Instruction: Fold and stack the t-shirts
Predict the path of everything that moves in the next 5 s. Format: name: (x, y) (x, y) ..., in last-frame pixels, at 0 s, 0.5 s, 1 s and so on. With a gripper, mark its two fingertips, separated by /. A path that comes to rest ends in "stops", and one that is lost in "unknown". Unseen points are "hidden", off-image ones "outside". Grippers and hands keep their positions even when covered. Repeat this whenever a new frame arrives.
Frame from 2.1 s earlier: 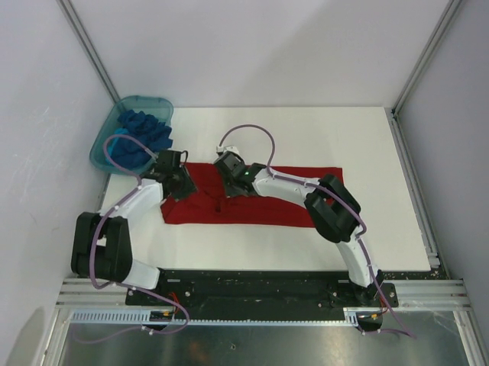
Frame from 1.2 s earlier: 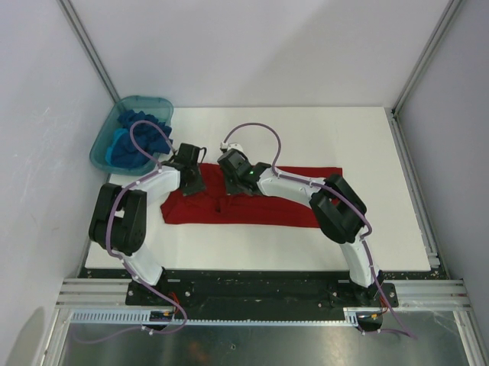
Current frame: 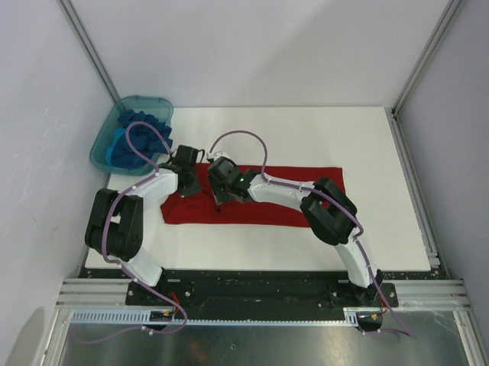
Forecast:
robot's left gripper: (194, 193)/(194, 193) (194, 194)/(194, 194) (195, 193)/(195, 193) (197, 192)/(201, 191) (198, 193)/(203, 192) (198, 193)/(202, 192) (199, 188)/(199, 188) (193, 201)/(193, 201) (193, 216)/(193, 216) stops
robot's right gripper: (217, 199)/(224, 197) (224, 197)/(224, 197) (235, 198)/(235, 198) (233, 198)/(233, 198) (233, 197)/(233, 197) (233, 197)/(233, 197) (233, 197)/(233, 197) (235, 199)/(235, 199) (232, 196)/(235, 196) (230, 199)/(235, 199) (230, 200)/(234, 199)

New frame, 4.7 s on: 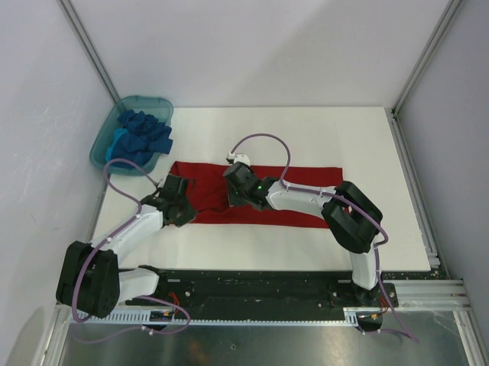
robot's left gripper: (192, 218)/(192, 218) (192, 218)/(192, 218) (191, 219)/(191, 219) (189, 220)/(189, 220) (188, 221)/(188, 221) (187, 219)/(187, 219) (186, 207)/(186, 207) (185, 186)/(185, 186) (182, 176)/(191, 173) (183, 170)/(188, 168) (197, 181)/(197, 181)
robot's right gripper: (230, 200)/(234, 199) (230, 201)/(235, 200) (233, 202)/(236, 201) (233, 202)/(237, 201) (236, 202)/(236, 202) (244, 214)/(244, 214) (243, 212)/(243, 212) (240, 184)/(240, 184) (241, 180)/(251, 180) (238, 179)/(248, 179) (233, 188)/(241, 187)

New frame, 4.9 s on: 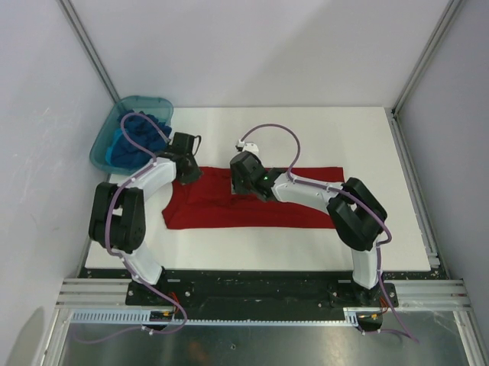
red t-shirt: (258, 197) (258, 197) (258, 197) (258, 197) (258, 197) (258, 197) (258, 197) (258, 197) (258, 197) (266, 194) (276, 190)
robot's left gripper: (196, 179)/(196, 179) (197, 187)/(197, 187) (197, 186)/(197, 186) (196, 186)/(196, 186) (198, 179)/(200, 178) (235, 184)/(235, 184) (227, 185)/(235, 183) (194, 231)/(203, 220) (188, 232)/(194, 220) (191, 210)/(198, 202) (218, 156)/(226, 153)
robot's right gripper: (233, 187)/(242, 186) (234, 192)/(239, 191) (239, 195)/(239, 195) (244, 200)/(245, 200) (255, 184)/(260, 184) (288, 181)/(293, 182) (294, 182)/(299, 183) (295, 177)/(300, 178) (296, 180)/(301, 181) (299, 178)/(304, 179) (312, 174)/(317, 176)

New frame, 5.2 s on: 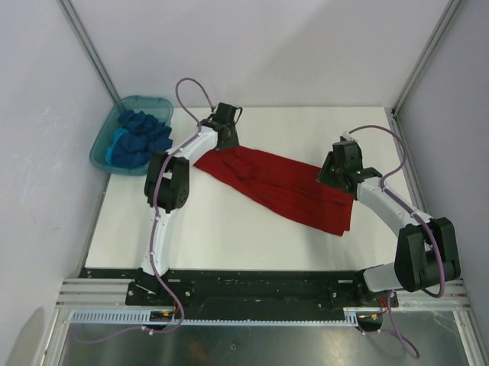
red t-shirt: (280, 188) (277, 186) (266, 184) (266, 184) (266, 183) (269, 182) (273, 175) (275, 173) (277, 171) (272, 172) (262, 175)
robot's left gripper: (225, 148)/(234, 146) (212, 155)/(220, 153) (196, 152)/(203, 149) (180, 185)/(190, 178) (181, 192)/(191, 182) (187, 175)/(192, 170) (202, 148)/(207, 145) (213, 138)/(219, 135) (202, 142)/(210, 138) (197, 140)/(207, 134) (193, 166)/(204, 159)
robot's right gripper: (317, 177)/(322, 179) (317, 185)/(322, 186) (311, 188)/(316, 189) (309, 189)/(313, 190) (307, 190)/(311, 192) (307, 191)/(311, 193) (305, 199)/(310, 200) (299, 216)/(307, 217) (304, 233)/(314, 233) (306, 237)/(316, 236) (296, 239)/(296, 239)

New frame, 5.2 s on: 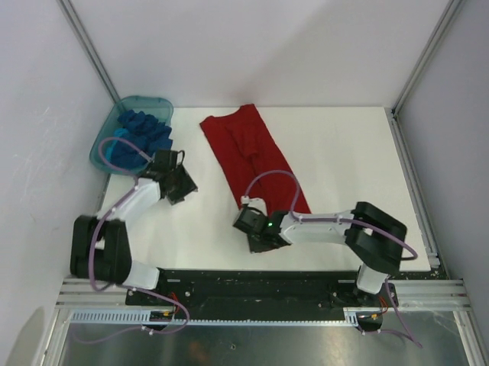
red t-shirt: (257, 177) (245, 191) (245, 191) (245, 191) (245, 191) (245, 191) (245, 191) (245, 191) (245, 191) (246, 191) (245, 181)
robot's left gripper: (185, 198)/(196, 190) (196, 222)/(205, 217) (212, 243)/(221, 239) (208, 250)/(218, 245) (208, 256)/(220, 250) (216, 259)/(227, 255) (226, 264)/(232, 262) (229, 263)/(229, 263) (229, 263)/(229, 263) (228, 265)/(228, 265) (229, 239)/(229, 239)
robot's right gripper: (255, 249)/(255, 249) (224, 259)/(237, 256) (288, 244)/(300, 245) (289, 251)/(300, 251) (290, 251)/(293, 252) (293, 252)/(293, 252) (293, 253)/(293, 253) (290, 249)/(299, 251) (289, 249)/(294, 250) (291, 254)/(291, 254) (289, 228)/(289, 228)

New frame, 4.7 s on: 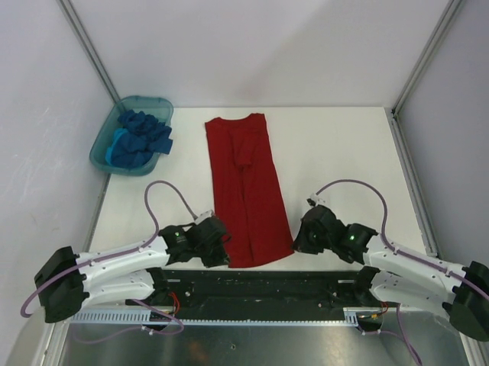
red t-shirt: (246, 192) (244, 176) (243, 166) (243, 162) (243, 161) stops
robot's left gripper: (230, 261)/(230, 261) (227, 209)/(227, 209) (222, 179)/(222, 179) (222, 171)/(222, 171) (220, 168)/(220, 168) (211, 169)/(222, 162) (218, 163)/(218, 163) (223, 164)/(223, 164) (213, 161)/(216, 160) (206, 158)/(212, 155) (219, 195)/(219, 195)
robot's right gripper: (293, 247)/(293, 247) (278, 202)/(278, 202) (268, 168)/(268, 168) (271, 162)/(271, 162) (273, 160)/(273, 160) (269, 152)/(276, 155) (261, 159)/(262, 159) (248, 165)/(249, 165) (247, 161)/(250, 162) (245, 153)/(251, 154) (241, 160)/(247, 160)

